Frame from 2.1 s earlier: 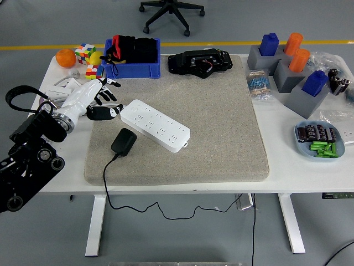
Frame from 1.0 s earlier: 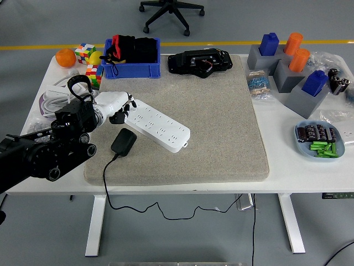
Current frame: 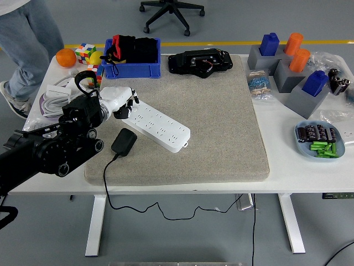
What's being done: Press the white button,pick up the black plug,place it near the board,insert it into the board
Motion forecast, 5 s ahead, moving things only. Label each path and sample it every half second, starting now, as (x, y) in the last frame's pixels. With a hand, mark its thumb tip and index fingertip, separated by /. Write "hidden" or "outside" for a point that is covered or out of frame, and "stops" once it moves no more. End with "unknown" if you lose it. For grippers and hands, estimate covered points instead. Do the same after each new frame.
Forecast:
black plug: (124, 142) (124, 142) (124, 142) (124, 142) (122, 141) (126, 140) (127, 140) (128, 131) (130, 114) (134, 116) (133, 118)
white and black robot hand: (131, 101)/(138, 103) (132, 104)/(141, 103) (144, 136)/(132, 106) (139, 148)/(124, 112) (128, 152)/(126, 120) (130, 150)/(128, 122) (131, 150)/(129, 125) (133, 141)/(129, 117) (136, 123)/(132, 100) (139, 126)/(135, 102) (137, 128)/(134, 104)
human hand on the left: outside (22, 53)/(19, 59) (57, 42)/(54, 44) (90, 22)/(87, 25) (94, 22)/(91, 25) (93, 24)/(90, 28) stops
human hand on the right: outside outside (143, 62)/(172, 78) (143, 100)/(175, 122) (144, 104)/(176, 121) stops

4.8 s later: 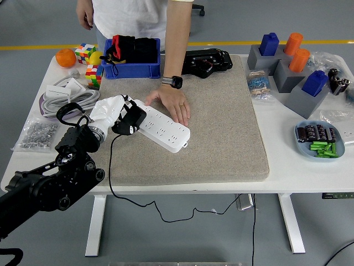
white and black robot hand: (138, 128)/(134, 104) (136, 129)/(133, 105) (137, 131)/(134, 104) (141, 132)/(137, 96) (151, 132)/(140, 93) (150, 141)/(137, 106) (154, 137)/(143, 109) (154, 137)/(143, 110) (151, 135)/(141, 109) (139, 95)/(126, 70) (87, 90)/(70, 75)
human hand on the right: (146, 105)/(176, 122) (145, 105)/(175, 122) (146, 106)/(171, 123) (146, 106)/(171, 122) (146, 106)/(171, 122) (146, 106)/(171, 122) (146, 106)/(171, 122) (144, 106)/(170, 122) (143, 106)/(168, 122) (144, 106)/(169, 122) (106, 30)/(108, 37)

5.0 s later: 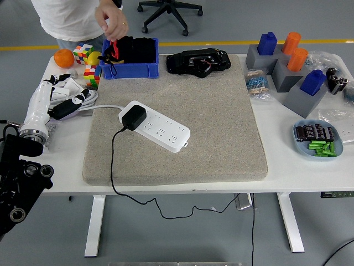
white and black robot hand: (87, 90)/(70, 75) (48, 90)/(28, 78) (22, 87)/(1, 76) (22, 85)/(0, 74) (21, 85)/(0, 74) (21, 90)/(1, 79) (25, 92)/(7, 81) (22, 88)/(4, 79) (17, 85)/(0, 76) stops

